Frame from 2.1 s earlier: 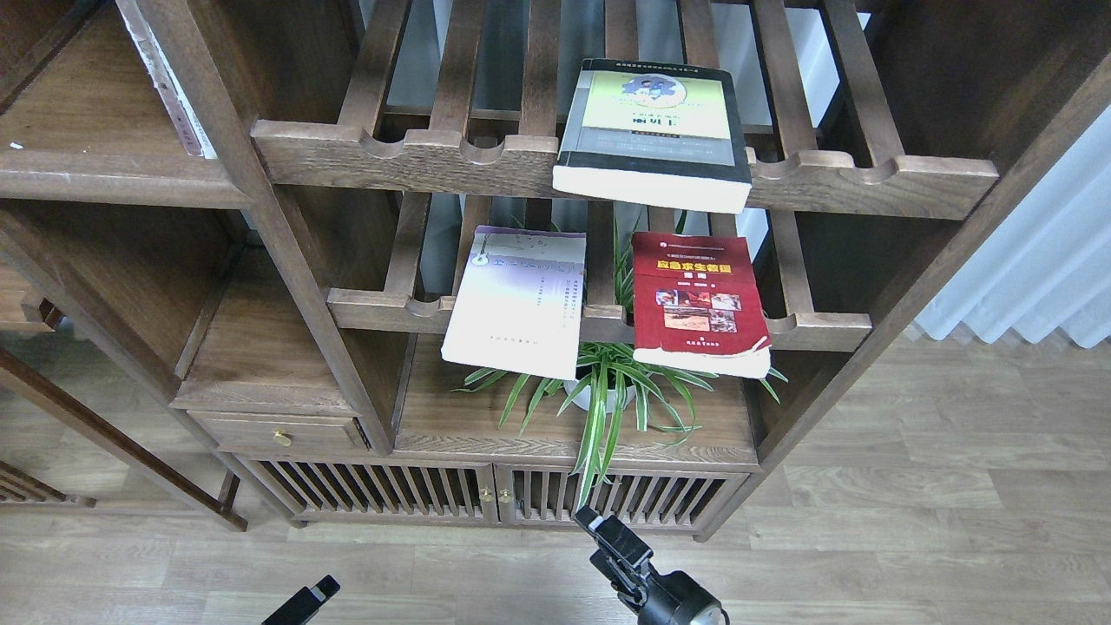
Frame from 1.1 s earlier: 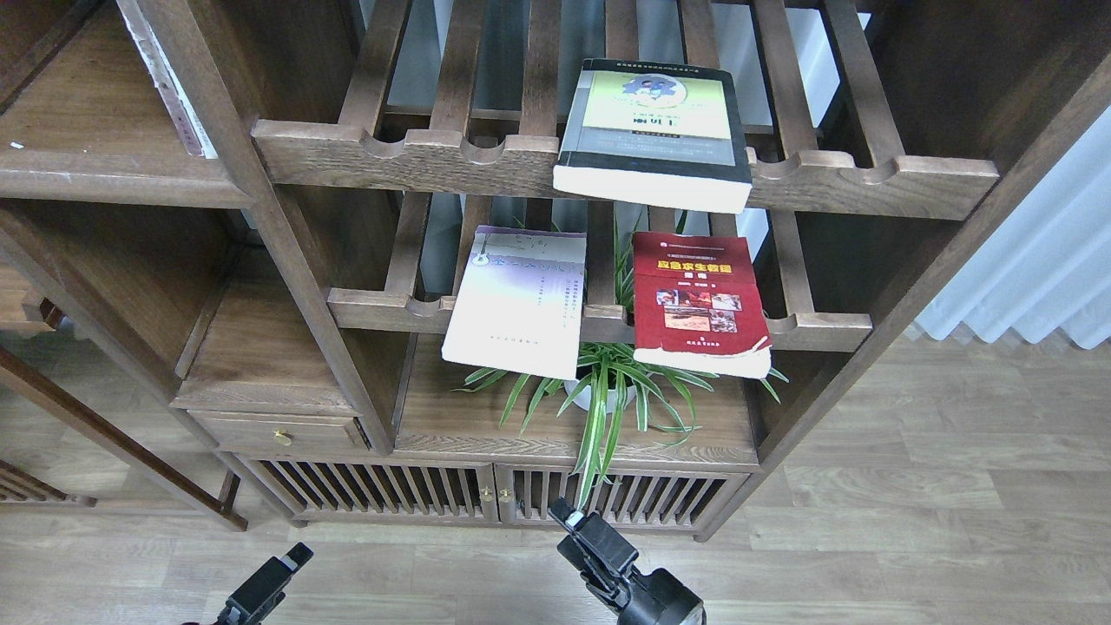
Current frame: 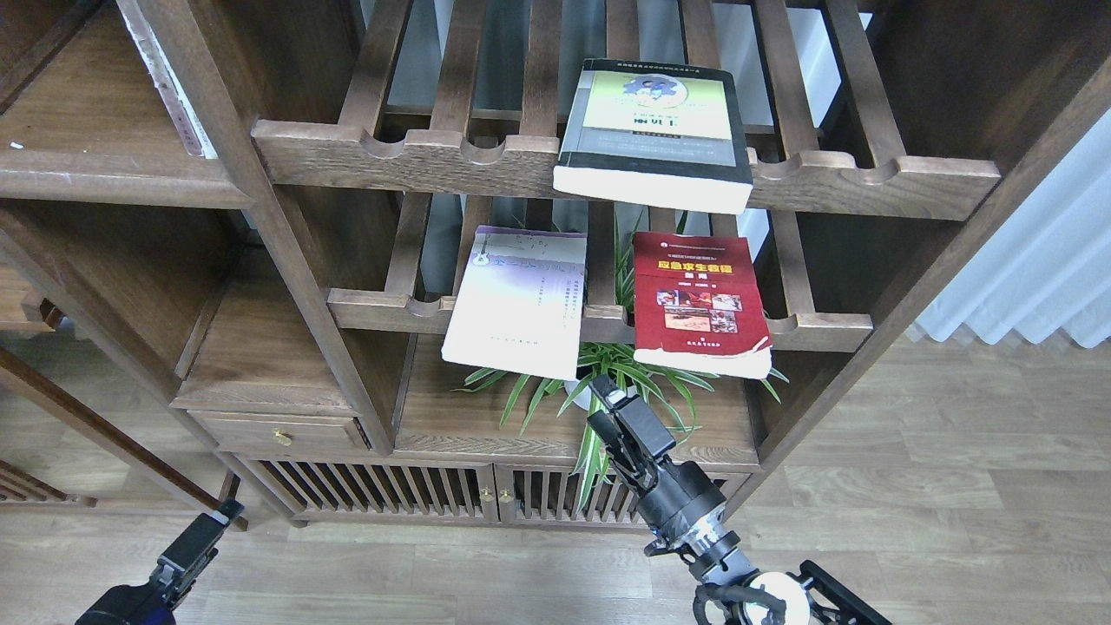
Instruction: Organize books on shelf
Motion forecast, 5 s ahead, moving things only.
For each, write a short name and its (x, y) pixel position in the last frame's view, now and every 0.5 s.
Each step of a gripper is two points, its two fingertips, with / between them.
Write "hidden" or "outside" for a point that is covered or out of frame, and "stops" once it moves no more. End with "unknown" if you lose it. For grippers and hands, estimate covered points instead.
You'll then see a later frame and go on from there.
red paperback book: (700, 304) (700, 304) (700, 303) (700, 302) (700, 322) (677, 374) (627, 442) (552, 535) (506, 579) stops
robot's left gripper: (206, 499)/(267, 544) (178, 486)/(244, 527) (178, 483)/(244, 524) (177, 479)/(243, 521) (178, 480)/(243, 522) (175, 479)/(238, 524) (226, 506)/(283, 555) (317, 518)/(371, 569) (408, 555)/(457, 615) (479, 565)/(513, 601) (502, 589)/(504, 591)
robot's right gripper: (627, 375)/(565, 416) (674, 353)/(609, 377) (721, 336)/(671, 344) (701, 339)/(693, 340) (697, 375)/(693, 375) (669, 449)/(665, 450) (612, 508)/(608, 509) (532, 609)/(528, 612) outside outside outside

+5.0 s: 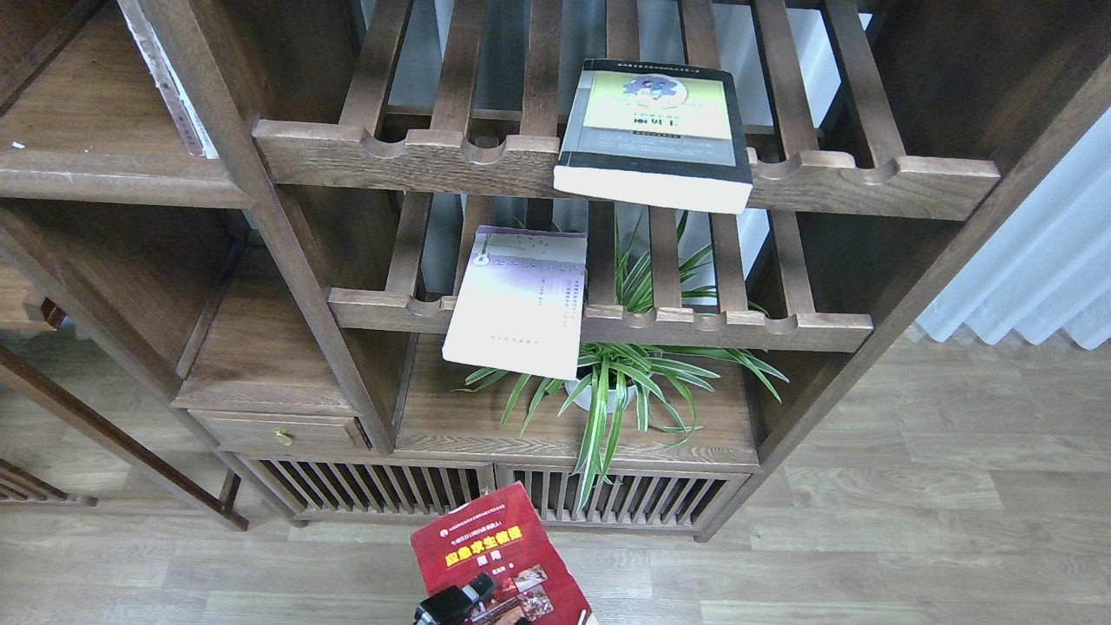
red paperback book: (505, 573) (379, 527) (213, 446) (61, 286) (14, 165) hidden hidden hidden hidden (115, 38) (83, 72)
robot's left gripper: (502, 588)/(504, 591) (386, 529)/(389, 531) (196, 422)/(200, 425) outside outside outside outside outside outside outside outside
robot's right gripper: outside (550, 602)/outside (551, 593)/outside (554, 602)/outside (554, 608)/outside (555, 612)/outside (555, 615)/outside (556, 613)/outside stops

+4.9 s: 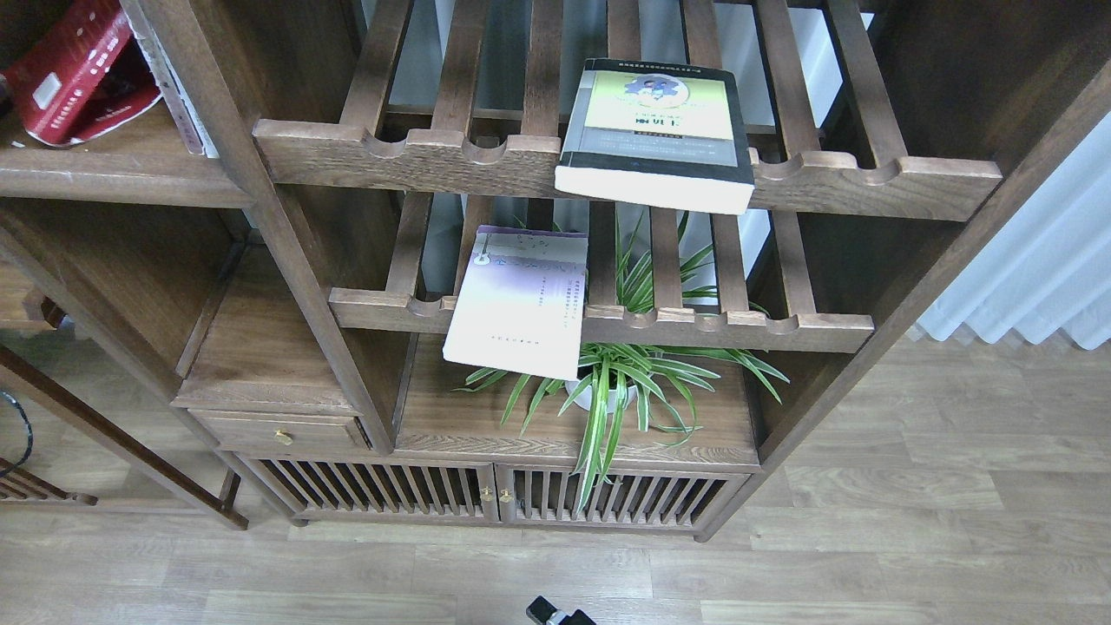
thick green and grey book: (654, 134) (654, 134) (654, 134) (654, 134) (654, 134) (654, 134) (654, 134) (654, 134) (654, 134) (654, 134) (673, 101)
robot's left gripper: outside outside outside outside/(100, 232) (67, 293)/(156, 348) (82, 305)/(167, 359) stops
robot's right gripper: (556, 606)/outside (581, 571)/(522, 619) (585, 559)/(526, 604) (609, 493)/(546, 528) (655, 375)/(582, 410) (666, 276)/(585, 317) (659, 180)/(567, 237) (675, 140)/(582, 194) (680, 131)/(591, 181) (670, 129)/(602, 166) (649, 136)/(644, 139)

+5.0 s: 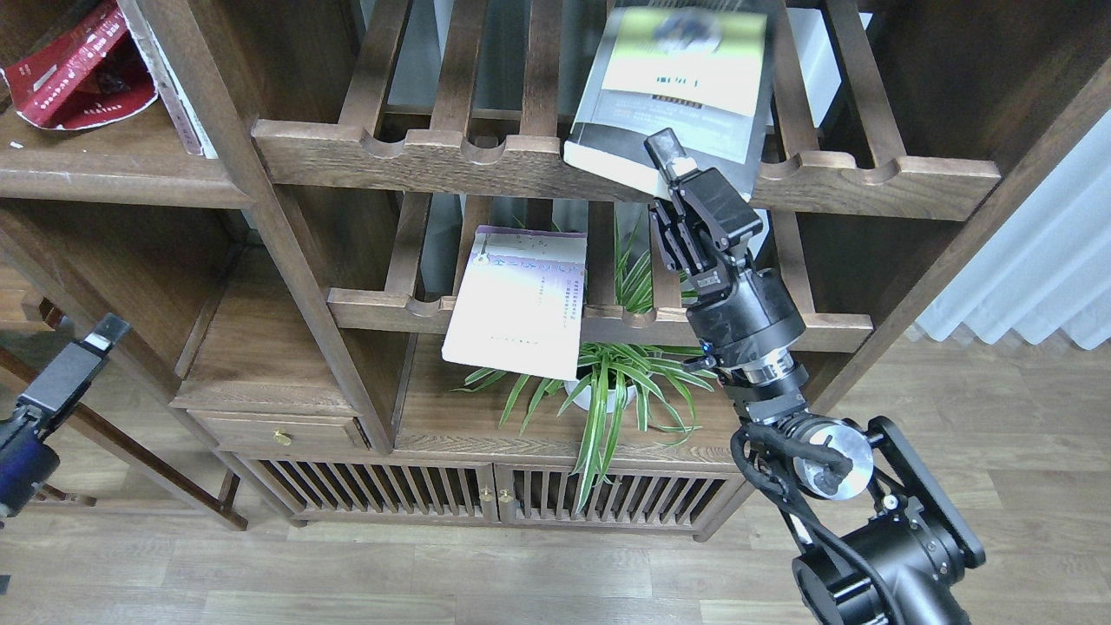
thick green and grey book: (673, 99) (698, 148) (744, 284) (738, 402) (717, 460) (640, 489) (527, 512) (486, 540) (486, 531) (312, 479) (130, 340)
robot's left gripper: (84, 305)/(168, 359) (77, 309)/(162, 362) (90, 316)/(174, 368) (101, 324)/(183, 375) (175, 358)/(246, 409) (305, 443)/(362, 497) (378, 497)/(432, 551) (453, 511)/(488, 542) (478, 517)/(482, 521) (346, 469)/(350, 472) (119, 310)/(124, 314)
robot's right gripper: (649, 137)/(644, 139) (667, 215)/(662, 218) (718, 385)/(714, 387) (754, 464)/(748, 466) (741, 527)/(734, 529) (638, 521)/(631, 525) (523, 558)/(516, 565) (490, 599)/(483, 607) (496, 600)/(475, 622) (515, 592)/outside (528, 585)/outside

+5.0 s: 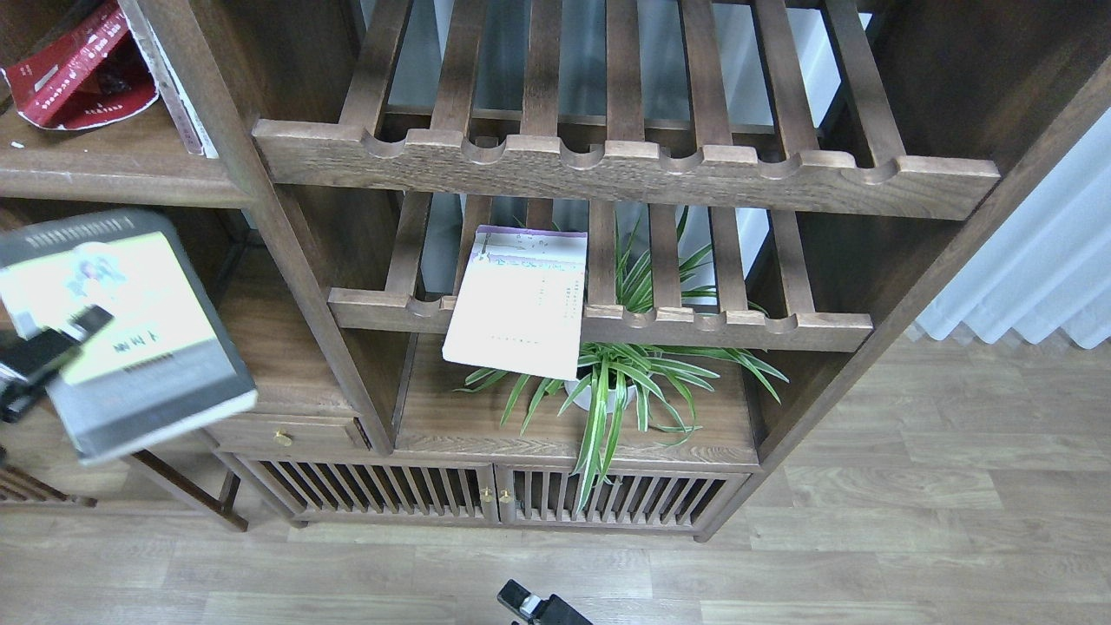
thick green and grey book: (122, 333) (28, 208) (10, 73) (21, 7) hidden (61, 2) (83, 54) (83, 75) stops
robot's left gripper: (111, 302)/(116, 306) outside outside outside outside outside outside outside outside outside outside/(47, 203)
robot's right gripper: (529, 585)/outside (532, 590)/outside (532, 591)/outside (532, 595)/outside (534, 594)/outside (535, 592)/outside (537, 590)/outside (538, 585)/outside (546, 578)/outside (562, 565)/(506, 623) (577, 550)/(520, 603)

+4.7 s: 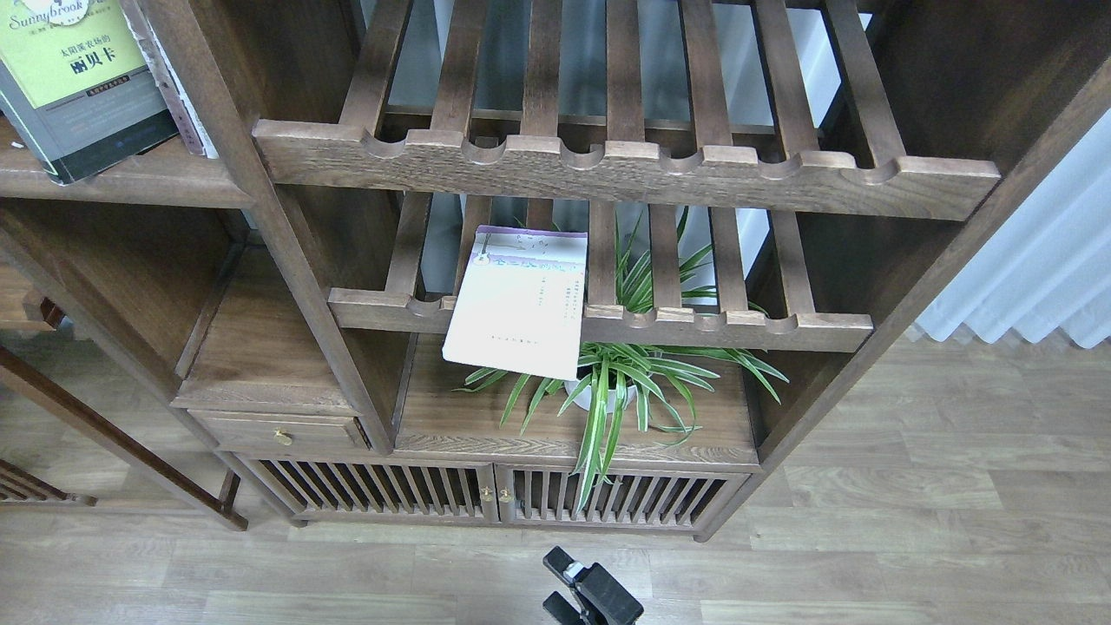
white and lavender book: (517, 302) (517, 302) (517, 302) (517, 302) (517, 302) (517, 302) (513, 309) (507, 322) (498, 365) (482, 434) (463, 467)
robot's left gripper: outside (17, 206)/(117, 273) (79, 325)/(161, 382) (84, 353)/(161, 408) (70, 348)/(151, 401) (58, 342)/(141, 395) (57, 333)/(140, 387) (57, 332)/(141, 385) (124, 375)/(194, 429) (261, 446)/(318, 500) (339, 462)/(389, 514)
robot's right gripper: (573, 555)/(517, 610) (588, 541)/(530, 591) (599, 476)/(540, 521) (600, 379)/(538, 424) (594, 336)/(536, 385) (590, 327)/(544, 366) (575, 333)/(557, 348) (568, 331)/(564, 334) (554, 411)/(551, 414) (533, 478)/(530, 481) (507, 503)/(504, 507)

